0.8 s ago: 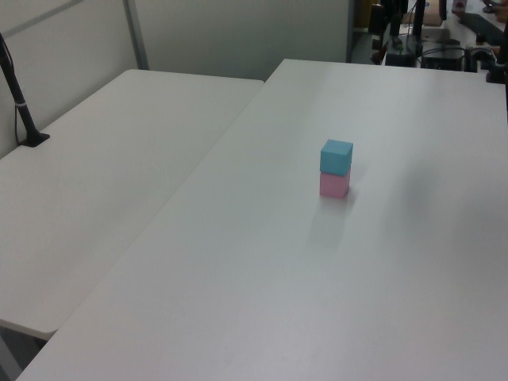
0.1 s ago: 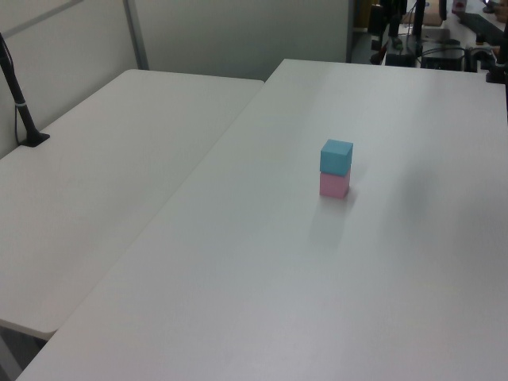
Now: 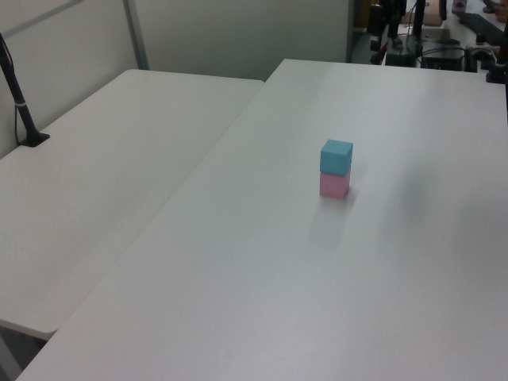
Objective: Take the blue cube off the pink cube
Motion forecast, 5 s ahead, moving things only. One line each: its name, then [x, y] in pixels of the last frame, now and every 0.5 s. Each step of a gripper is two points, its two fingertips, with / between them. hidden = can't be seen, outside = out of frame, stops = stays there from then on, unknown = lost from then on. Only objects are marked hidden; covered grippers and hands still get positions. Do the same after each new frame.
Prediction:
blue cube: [337, 157] [337, 157] [337, 157] [337, 157] [336, 159] [334, 155] [331, 142] [332, 130] [336, 126] [338, 135] [338, 136]
gripper: [391, 38]/[376, 51] [375, 63]/[361, 77] [359, 100]/[346, 115] [345, 132]/[330, 148] [345, 141]/[330, 158] [341, 152]/[332, 163] [336, 135]/[328, 145] [338, 118]/[331, 127] [340, 123]/[335, 131] [343, 124]/[335, 138] [344, 98]/[334, 112]

